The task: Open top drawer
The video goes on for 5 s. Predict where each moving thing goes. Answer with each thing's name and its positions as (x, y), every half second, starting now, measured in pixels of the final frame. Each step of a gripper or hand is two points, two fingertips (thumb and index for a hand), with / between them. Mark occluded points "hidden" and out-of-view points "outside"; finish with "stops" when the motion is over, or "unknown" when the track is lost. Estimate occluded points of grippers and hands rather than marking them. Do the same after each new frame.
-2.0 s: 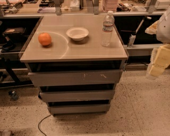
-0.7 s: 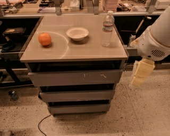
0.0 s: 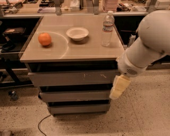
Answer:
gray wooden drawer: (76, 72) (76, 72) (76, 72) (76, 72) (76, 72) (76, 72) (76, 72) (76, 73) (76, 75) (76, 76) (76, 77)
robot gripper with yellow fingers: (110, 97)/(114, 98) (102, 97)/(104, 99) (96, 96)/(98, 98) (92, 95)/(94, 97) (90, 93)/(92, 95) (89, 92)/(91, 94) (88, 92)/(90, 93) (89, 94)/(91, 96) (91, 98)/(92, 99) (91, 90)/(92, 95) (92, 88)/(93, 93)
human hand: outside outside outside outside outside (1, 86)/(1, 91) (2, 82)/(3, 90) (1, 89)/(2, 96) outside outside outside

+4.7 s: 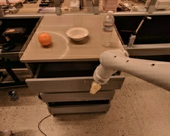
gray wooden drawer: (76, 76) (76, 78) (75, 79) (75, 80) (75, 82) (76, 85) (76, 87) (75, 88) (75, 90) (76, 91) (76, 92)
robot gripper with yellow fingers: (92, 88)/(92, 93) (92, 88)/(93, 93) (93, 87)/(93, 92) (93, 89)/(93, 93) (93, 92)/(94, 97) (95, 97)/(96, 102) (96, 100)/(97, 105) (97, 102)/(98, 107) (98, 105)/(99, 110) (99, 108)/(100, 113) (99, 109)/(100, 114)

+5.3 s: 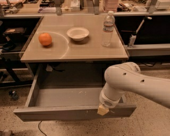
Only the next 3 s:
gray wooden drawer: (76, 92) (76, 93) (75, 95) (75, 97) (75, 99) stops
robot gripper with yellow fingers: (99, 110)/(100, 114) (100, 112)/(101, 117) (100, 115)/(101, 120) (101, 118)/(102, 123) (101, 122)/(103, 127) (101, 123)/(102, 128) (100, 123)/(101, 130)

